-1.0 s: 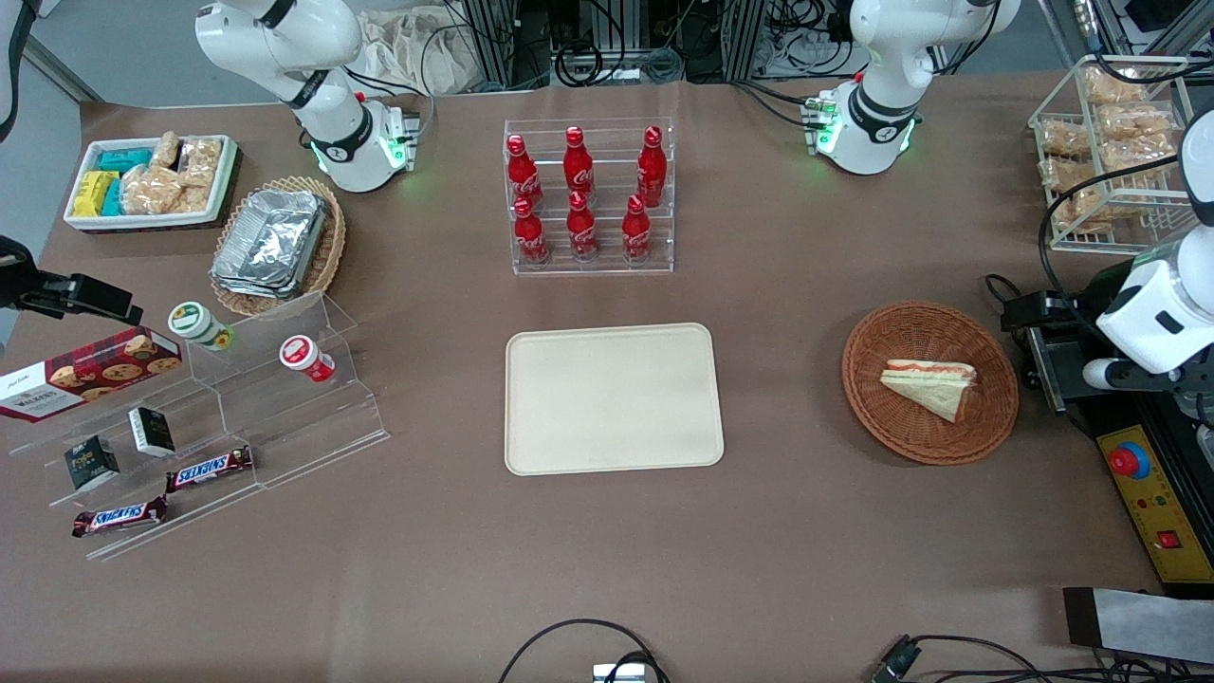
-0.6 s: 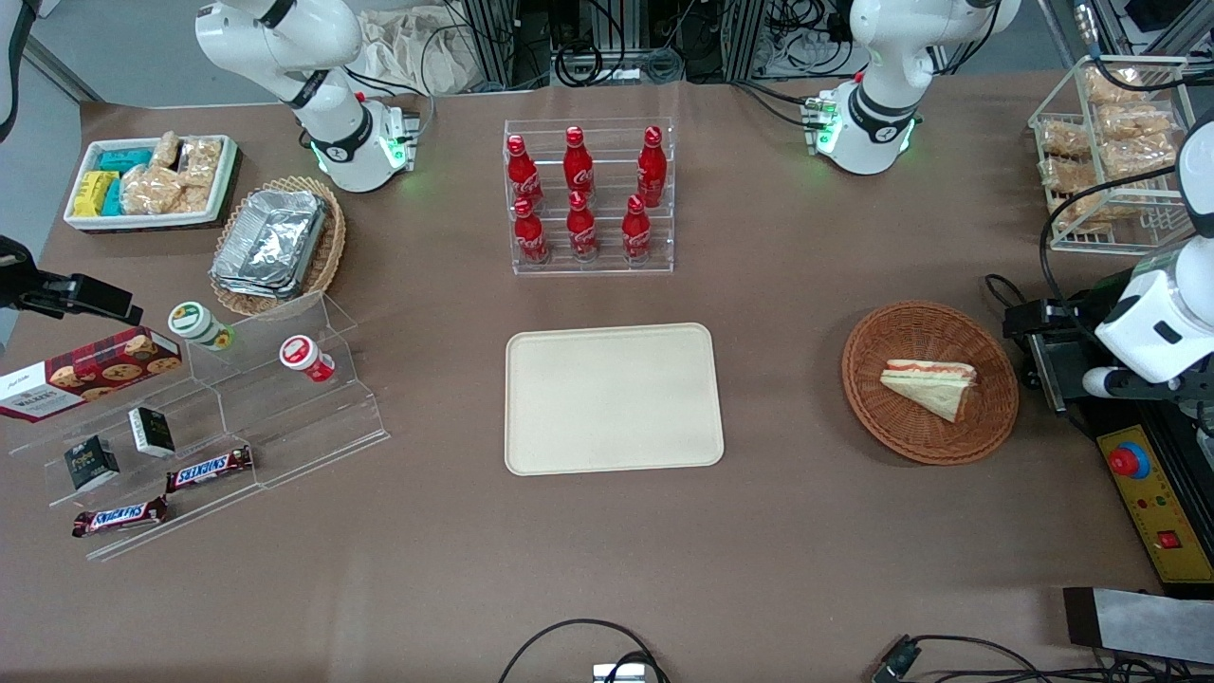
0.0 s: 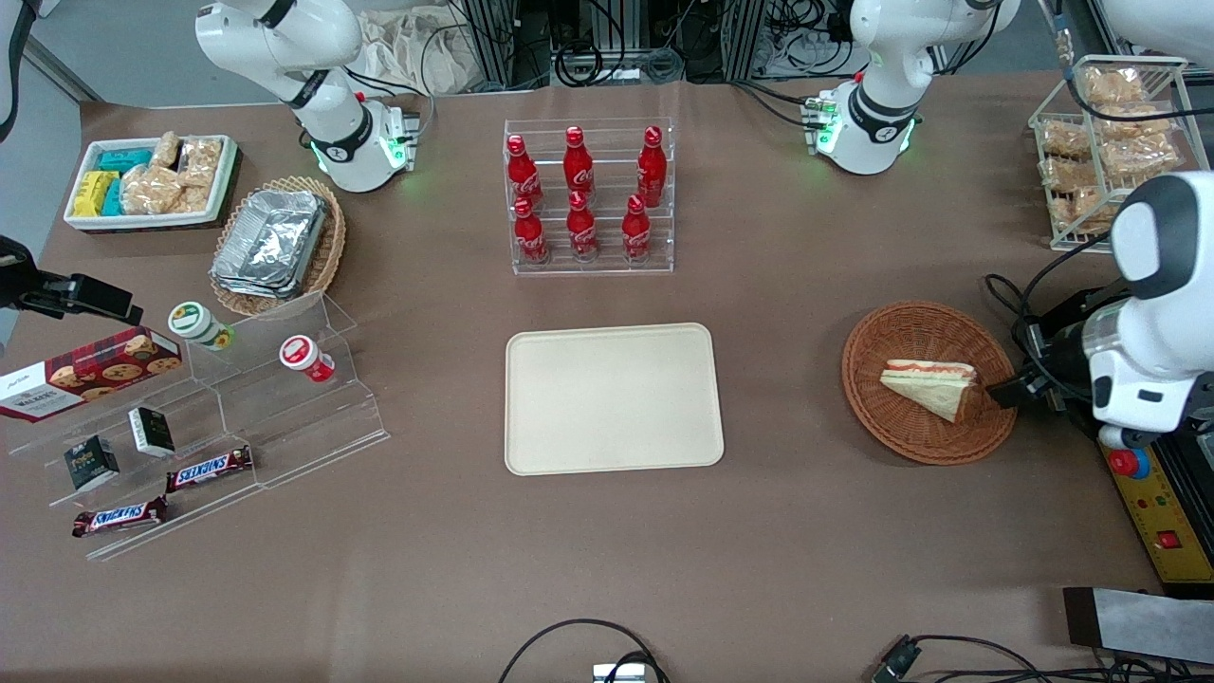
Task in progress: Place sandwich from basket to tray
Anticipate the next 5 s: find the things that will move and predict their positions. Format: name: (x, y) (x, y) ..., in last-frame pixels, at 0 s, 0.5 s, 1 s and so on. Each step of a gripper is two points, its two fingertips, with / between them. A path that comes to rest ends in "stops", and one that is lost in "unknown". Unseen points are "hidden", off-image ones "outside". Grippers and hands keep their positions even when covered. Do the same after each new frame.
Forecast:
wrapped triangular sandwich: (931, 387) (931, 387) (931, 386) (931, 385) (954, 384) (931, 378) (840, 380) (761, 391) (694, 400) stops
gripper: (991, 393)/(1040, 358) (956, 405)/(992, 367) (941, 397)/(973, 361) (939, 396)/(958, 370) (962, 400)/(971, 388) (981, 388)/(992, 381) (775, 386)/(788, 385) (698, 395)/(709, 395) (687, 404)/(697, 404) (673, 418)/(717, 413) (755, 437)/(813, 423)

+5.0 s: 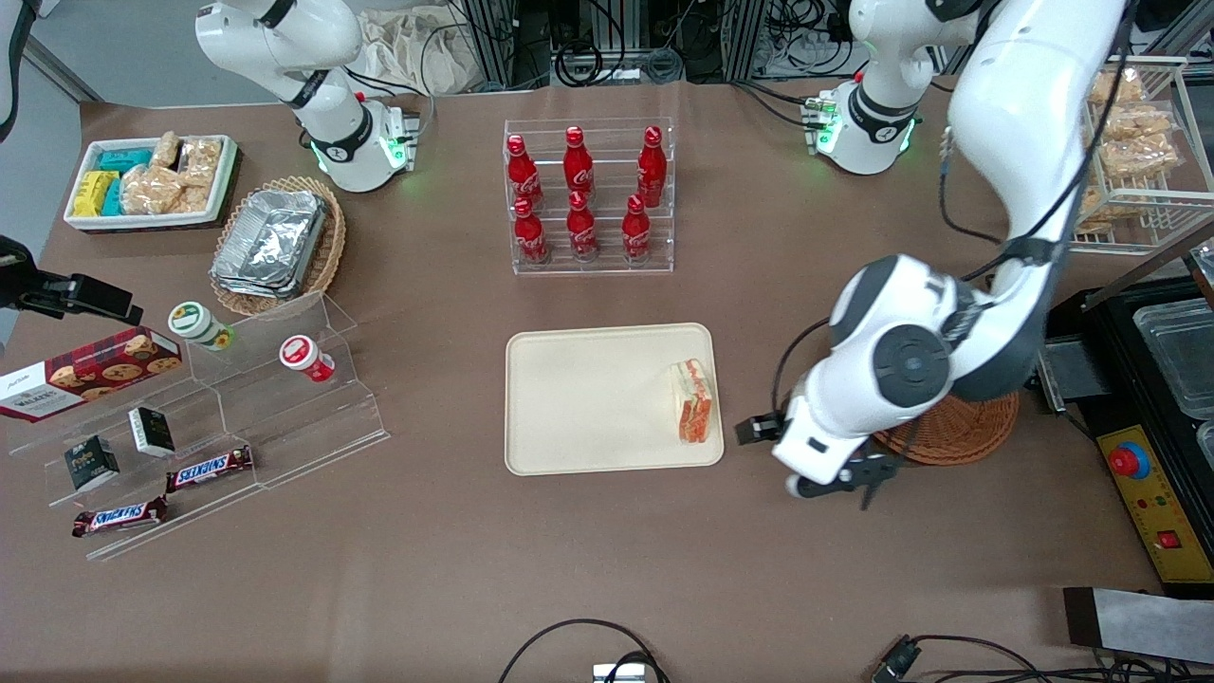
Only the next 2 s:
gripper: (747, 437)/(804, 423) (870, 417)/(928, 405) (997, 381)/(1059, 365) (987, 359)/(1054, 344) (987, 329)/(1059, 320)

